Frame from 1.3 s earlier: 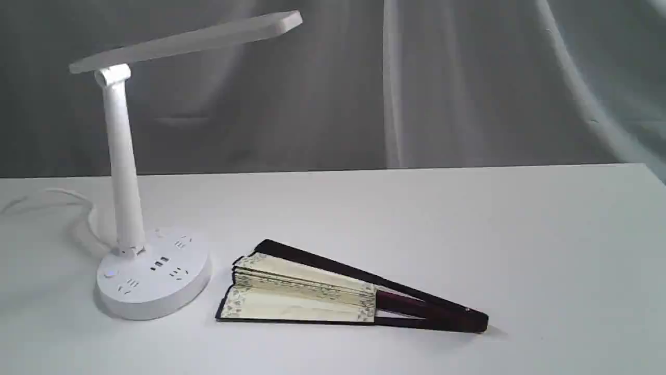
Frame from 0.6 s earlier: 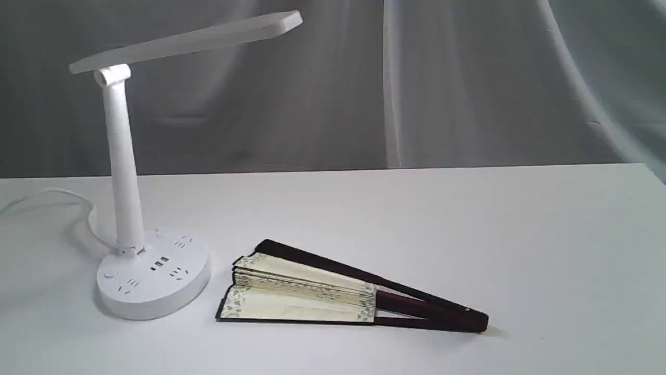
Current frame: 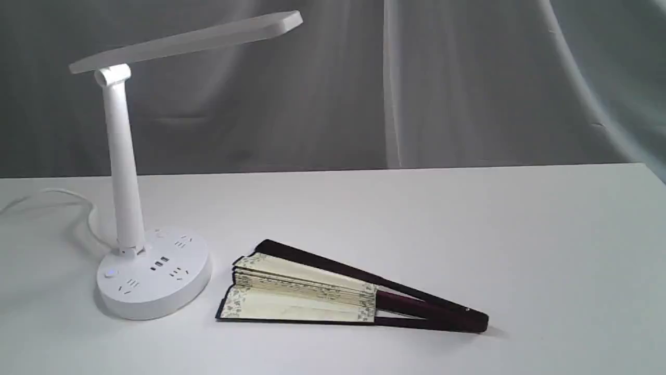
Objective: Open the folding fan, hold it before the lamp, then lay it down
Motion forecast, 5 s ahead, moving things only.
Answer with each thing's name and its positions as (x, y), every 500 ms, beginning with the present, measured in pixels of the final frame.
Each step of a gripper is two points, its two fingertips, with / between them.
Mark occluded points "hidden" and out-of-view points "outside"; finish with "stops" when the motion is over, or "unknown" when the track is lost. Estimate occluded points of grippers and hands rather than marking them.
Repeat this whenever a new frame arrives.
robot's left gripper: outside outside outside outside outside (35, 336)/(35, 336) (135, 320)/(135, 320) (183, 280)/(183, 280) (195, 313)/(195, 313) (202, 314)/(203, 314) (202, 315)/(202, 315)
robot's right gripper: outside outside outside outside (641, 216)/(649, 217) (556, 263)/(563, 263) (492, 285)/(511, 287) (454, 268)/(470, 271) (442, 266)/(456, 268) (484, 270)/(488, 270) (567, 227)/(567, 227)

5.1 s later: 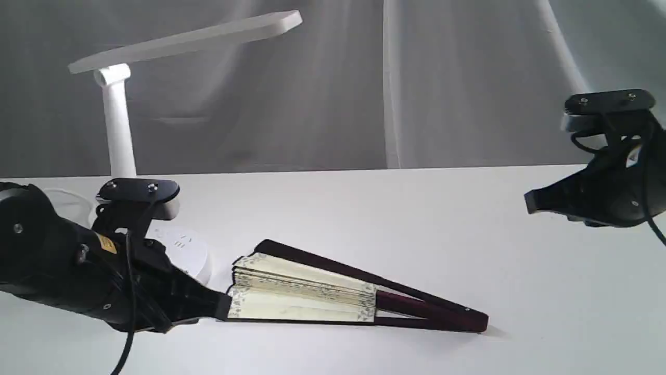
robot's left gripper: (202, 315)/(202, 315) (207, 301)/(207, 301) (220, 315)/(249, 305) (228, 322)/(261, 313) stops
robot's right gripper: (569, 214)/(569, 214) (555, 216)/(566, 215) (547, 221)/(565, 221) (515, 249)/(535, 249) (473, 226)/(495, 231) (627, 254)/(648, 251) (452, 230)/(478, 237) (390, 251)/(409, 260) (383, 266)/(400, 275) (357, 275)/(374, 284) (354, 272)/(364, 278)

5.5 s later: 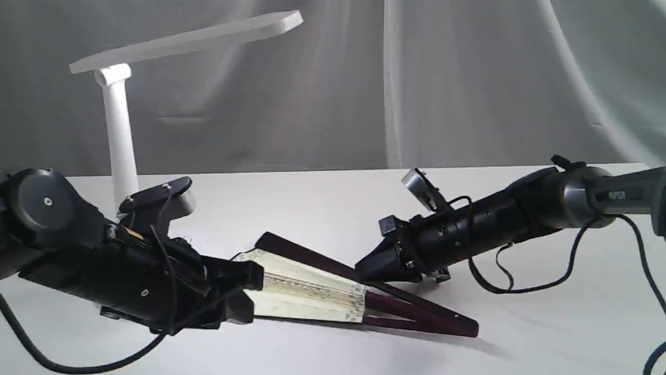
folding paper fan: (328, 292) (344, 250) (348, 222) (344, 207) (343, 205) (343, 205) (343, 205) (342, 202) (342, 197) (327, 200) (306, 207)
robot's left gripper: (224, 321)/(257, 314) (207, 265)/(236, 262) (162, 285)/(193, 281) (162, 292)/(201, 289) (172, 318)/(174, 319) (133, 328)/(133, 328) (135, 289)/(135, 289) (155, 274)/(170, 266) (231, 259)/(239, 224) (258, 260)/(252, 223) (260, 254)/(250, 218)
robot's right gripper: (359, 276)/(363, 279) (374, 229)/(376, 232) (374, 199)/(376, 202) (371, 182)/(373, 186) (371, 182)/(373, 186) (371, 182)/(373, 186) (371, 182)/(373, 186) (371, 182)/(373, 185) (370, 175)/(372, 179) (363, 173)/(364, 176) (333, 183)/(334, 187)

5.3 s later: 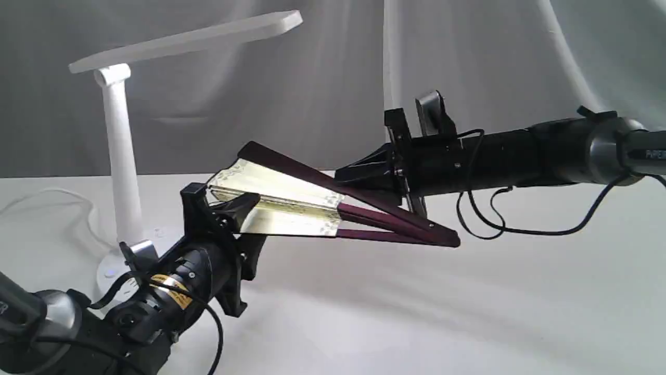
folding paper fan: (310, 204) (310, 204) (317, 208) (337, 223) (358, 241) (367, 241) (375, 227) (388, 214) (402, 202) (414, 192) (419, 185)
robot's left gripper: (268, 231)/(259, 199) (268, 218)/(267, 216) (273, 220)/(273, 218) (292, 227)/(292, 226) (315, 244)/(315, 242) (317, 245)/(317, 243) (314, 238)/(314, 236) (320, 231)/(320, 229) (320, 232)/(320, 230) (318, 231)/(318, 229) (311, 225)/(311, 223)
robot's right gripper: (333, 183)/(334, 187) (333, 183)/(335, 187) (333, 183)/(337, 193) (330, 179)/(340, 198) (338, 208)/(350, 224) (348, 209)/(352, 215) (365, 189)/(368, 194) (414, 170)/(417, 176) (478, 159)/(480, 164) (519, 156)/(521, 162) (551, 159)/(552, 165)

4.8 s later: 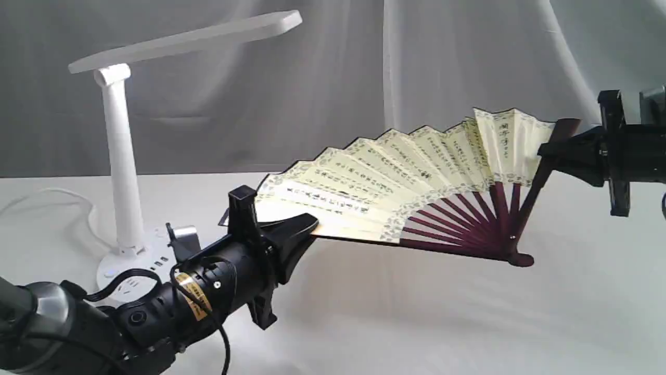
folding paper fan: (419, 187) (418, 181) (415, 183) (411, 186) (407, 187) (400, 187) (398, 194) (397, 195) (372, 178) (322, 155) (279, 143)
robot's left gripper: (314, 228)/(314, 226) (308, 223)/(308, 221) (320, 225)/(320, 224) (317, 218)/(317, 217) (305, 222)/(305, 221) (296, 228)/(295, 226) (295, 248)/(295, 246) (295, 252)/(295, 250) (282, 229)/(282, 227) (222, 224)/(221, 222) (164, 225)/(163, 223)
robot's right gripper: (540, 159)/(541, 165) (551, 159)/(552, 165) (562, 160)/(564, 166) (572, 172)/(573, 179) (569, 178)/(570, 184) (580, 179)/(580, 186) (580, 183)/(580, 190) (581, 185)/(581, 192) (571, 171)/(571, 178) (531, 126)/(531, 133) (500, 102)/(501, 110)

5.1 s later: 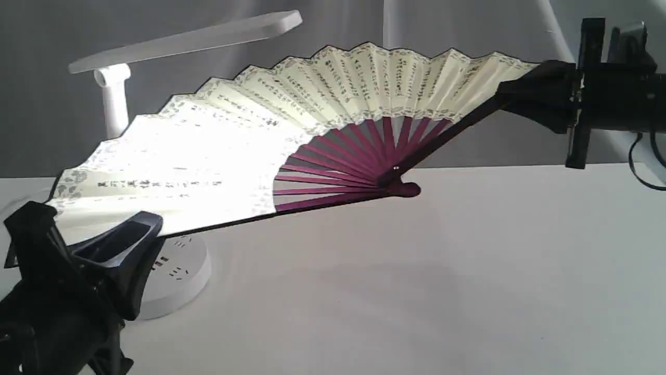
folding paper fan: (270, 141) (254, 129) (248, 128) (245, 128) (242, 128) (242, 129) (244, 129) (250, 127) (252, 123) (249, 118) (246, 113)
white desk lamp: (146, 182) (137, 181) (133, 180) stops
robot's left gripper: (155, 225)/(154, 223) (141, 217)/(140, 216) (129, 219)/(128, 217) (120, 219)/(119, 217) (120, 219)/(119, 217) (121, 218)/(120, 216) (124, 218)/(123, 216) (133, 215)/(132, 213) (115, 197)/(114, 195) (114, 195)/(112, 193) (122, 207)/(121, 205)
robot's right gripper: (497, 98)/(497, 105) (490, 83)/(490, 91) (480, 83)/(481, 90) (479, 84)/(480, 91) (479, 84)/(480, 92) (479, 84)/(480, 92) (479, 87)/(480, 95) (498, 81)/(498, 89) (508, 52)/(507, 60) (508, 48)/(508, 56) (507, 61)/(507, 69)

